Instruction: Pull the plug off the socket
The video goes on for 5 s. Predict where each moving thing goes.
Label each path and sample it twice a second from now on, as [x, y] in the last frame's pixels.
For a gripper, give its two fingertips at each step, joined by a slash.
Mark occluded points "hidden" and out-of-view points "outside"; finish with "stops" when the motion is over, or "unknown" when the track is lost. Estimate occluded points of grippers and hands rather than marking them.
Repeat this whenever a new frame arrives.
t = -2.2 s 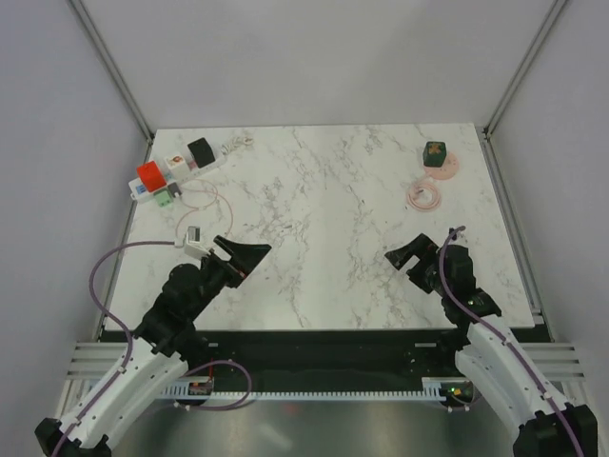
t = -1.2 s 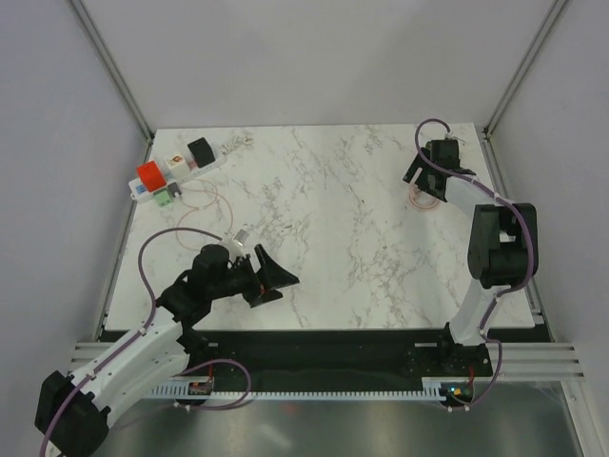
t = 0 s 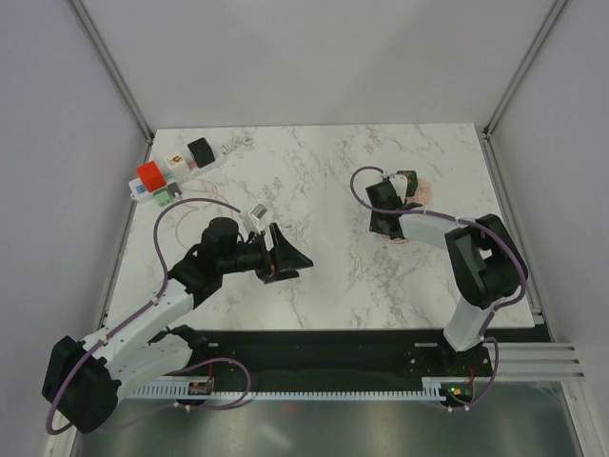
dark green cube plug: [406, 183] [340, 239] [327, 246] [326, 247] [326, 247] [327, 247] [327, 247] stops
round pink socket with cord: [415, 193] [355, 247] [340, 252] [340, 252] [340, 252] [340, 252] [340, 253] [343, 256] stops
robot's left gripper: [299, 272]/[312, 263] [298, 264]/[314, 256] [284, 247]/[304, 240] [303, 253]/[333, 250] [308, 250]/[340, 246] [313, 249]/[342, 246] [318, 249]/[340, 248] [317, 255]/[339, 256] stops
robot's right gripper: [379, 226]/[392, 228] [323, 292]/[336, 289] [316, 275]/[345, 269] [370, 235]/[399, 241] [368, 248]/[392, 255] [361, 247]/[383, 252] [355, 253]/[375, 258] [351, 254]/[368, 258] [348, 255]/[359, 259] [349, 256]/[353, 258] [349, 253]/[355, 254]

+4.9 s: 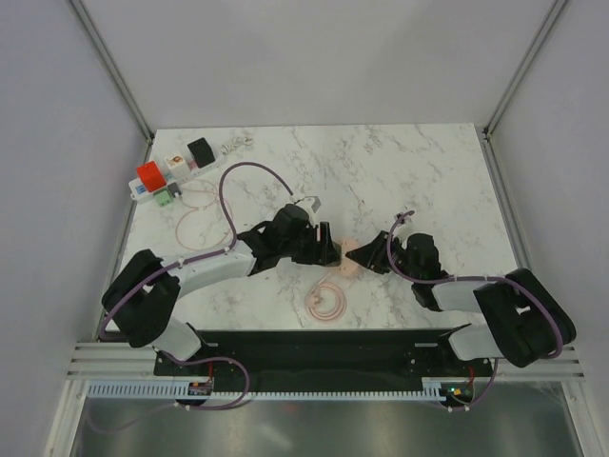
dark green cube plug: [328, 251] [328, 250] [328, 247] [321, 252] [308, 264] [326, 270] [372, 274] [412, 279] stops
round pink socket with cord: [346, 258] [346, 256] [348, 253] [352, 230] [358, 190] [363, 174] stops
robot's left gripper: [320, 256]/[339, 257] [317, 256]/[335, 257] [331, 243]/[350, 246] [288, 261]/[309, 261] [283, 269]/[303, 269] [312, 274]/[330, 274] [376, 276]/[391, 275] [403, 282]/[419, 280] [391, 279]/[416, 278] [353, 238]/[379, 239] [266, 152]/[294, 148]
robot's right gripper: [349, 254]/[355, 255] [345, 252]/[351, 254] [350, 247]/[356, 250] [358, 243]/[364, 246] [371, 187]/[378, 192] [367, 176]/[385, 183] [400, 195]/[428, 204] [411, 213]/[440, 223] [410, 216]/[439, 225] [408, 219]/[436, 228] [402, 224]/[431, 231]

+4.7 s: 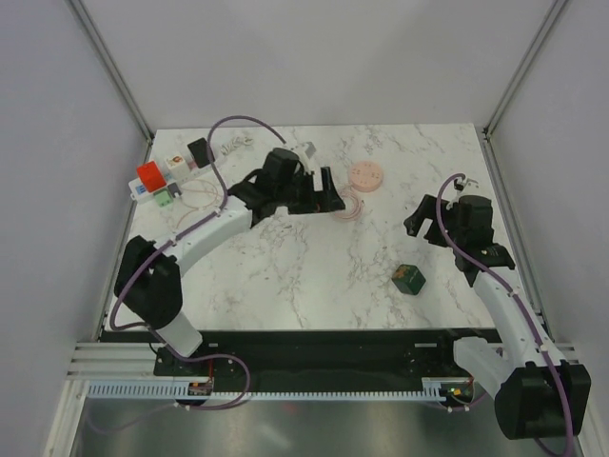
red cube plug: [151, 176] [151, 176] [151, 176] [151, 176] [151, 176] [151, 176] [151, 176] [154, 176] [161, 180] [166, 189] [168, 193]
small light green adapter: [163, 198] [163, 198] [163, 198] [163, 198] [163, 198] [163, 198] [163, 198] [167, 197] [177, 198] [186, 204] [189, 207]
small grey charger with pink cable: [174, 189] [174, 189] [174, 189] [174, 189] [174, 189] [174, 189] [174, 189] [178, 189] [186, 190] [191, 194] [193, 195]
robot's left gripper: [318, 208]/[344, 206] [247, 150]/[272, 145] [172, 179]/[197, 164] [146, 188]/[154, 179] [135, 194]/[135, 193] [135, 189]/[135, 189] [140, 188]/[140, 188] [142, 189]/[142, 189] [155, 196]/[155, 196] [187, 229]/[187, 229] [142, 224]/[145, 209]
robot's right gripper: [406, 221]/[435, 229] [400, 226]/[428, 232] [386, 235]/[412, 238] [379, 235]/[402, 237] stops

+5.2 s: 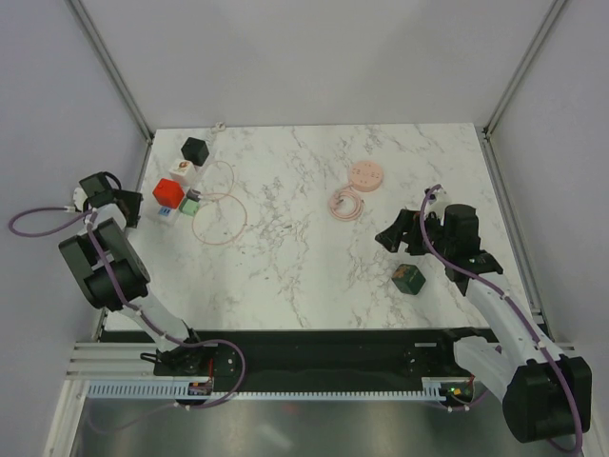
white power strip: [185, 182] [185, 182] [198, 188] [203, 188] [203, 189] [203, 188] [233, 209] [265, 230] stops
red cube plug: [168, 193] [168, 193] [197, 199] [204, 199] [205, 199] [204, 199] [232, 221] [265, 243] stops
white cube plug with picture: [183, 172] [183, 172] [196, 175] [199, 175] [199, 175] [201, 175] [233, 194] [264, 214] [264, 214] [264, 214] hidden
black cube plug: [195, 151] [195, 151] [195, 154] [194, 155] [194, 155] [198, 154] [233, 172] [262, 190] stops
small light green adapter: [189, 207] [189, 207] [220, 205] [227, 203] [227, 203] [227, 205] [255, 228] [288, 249] [288, 249] hidden hidden
small grey charger with pink cable: [193, 195] [193, 195] [216, 192] [222, 191] [222, 191] [222, 192] [252, 215] [284, 235] [284, 235] hidden hidden
robot's left gripper: [138, 216]/[140, 200] [148, 207]/[150, 195] [183, 227]/[185, 215] [179, 209]/[182, 194] [168, 175]/[174, 161] [186, 173]/[191, 165] [227, 190]/[231, 184] [218, 207]/[225, 195] [229, 238]/[234, 232] [245, 256]/[245, 256] [254, 258]/[254, 258]
robot's right gripper: [377, 237]/[401, 237] [376, 238]/[400, 239] [377, 237]/[401, 238] [377, 237]/[401, 238] [376, 239]/[400, 240] [376, 240]/[400, 241] [372, 245]/[396, 246] [350, 261]/[373, 260] [289, 272]/[318, 265] [257, 244]/[289, 240] [253, 244]/[283, 240]

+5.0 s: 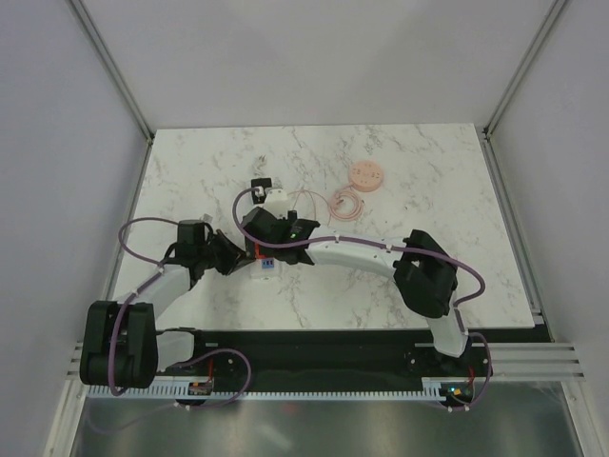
red cube plug: [265, 243] [265, 243] hidden hidden hidden hidden hidden hidden [396, 227] [426, 249] [426, 260]
robot's right gripper: [253, 244]/[283, 240] [254, 246]/[281, 242] [254, 248]/[279, 244] [255, 247]/[278, 243] [254, 247]/[277, 243] [254, 246]/[277, 243] [250, 246]/[273, 240] [258, 241]/[283, 235] [379, 226]/[402, 232] [420, 245]/[437, 258] [420, 254]/[435, 267]

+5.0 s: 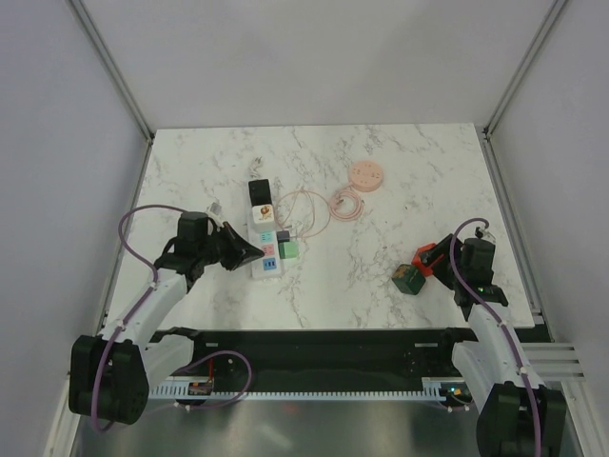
red cube plug: [426, 260] [426, 260] [429, 263] [444, 268] stops
robot's left gripper: [263, 253]/[263, 253] [262, 249]/[262, 249] [262, 250]/[262, 250] [260, 249]/[260, 249] [259, 252]/[259, 252] [253, 249]/[253, 249] [256, 249]/[256, 249] [257, 247]/[257, 247] [259, 246]/[259, 246] [259, 246]/[259, 246] [257, 239]/[257, 239]
robot's right gripper: [420, 254]/[435, 267] [420, 254]/[435, 268] [421, 249]/[443, 268] [435, 215]/[462, 234] [309, 210]/[342, 211] [255, 207]/[284, 205] [246, 211]/[269, 210] [249, 212]/[274, 209] [252, 218]/[276, 215] stops

